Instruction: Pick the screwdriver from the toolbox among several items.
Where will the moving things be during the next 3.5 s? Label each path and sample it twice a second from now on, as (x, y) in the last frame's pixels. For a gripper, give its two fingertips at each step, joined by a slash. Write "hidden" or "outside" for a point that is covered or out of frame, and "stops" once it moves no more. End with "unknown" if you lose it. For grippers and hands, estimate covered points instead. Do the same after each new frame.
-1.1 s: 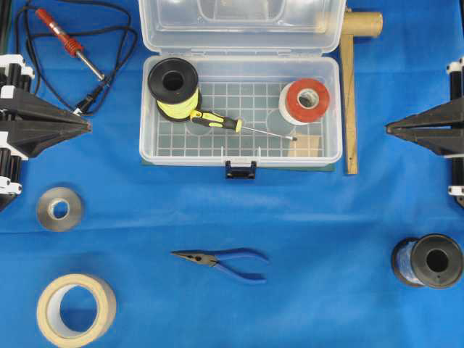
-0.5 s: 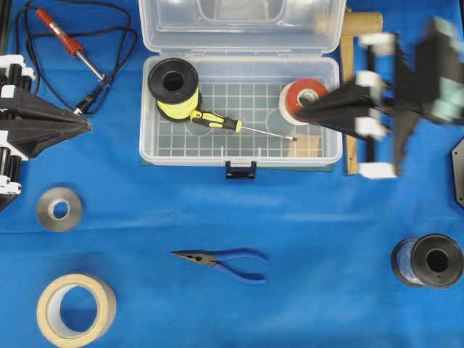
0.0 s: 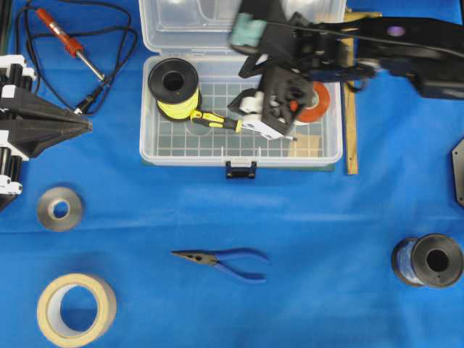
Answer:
yellow and black screwdriver: (243, 126) (243, 126) (244, 127) (251, 154) (255, 191) (235, 231) stops
robot's right gripper: (231, 111)/(250, 72) (219, 129)/(239, 97) (220, 126)/(229, 112) (232, 110)/(241, 95) (217, 204)/(222, 184) (206, 237)/(210, 220) (204, 252)/(214, 211) (250, 216)/(257, 165)

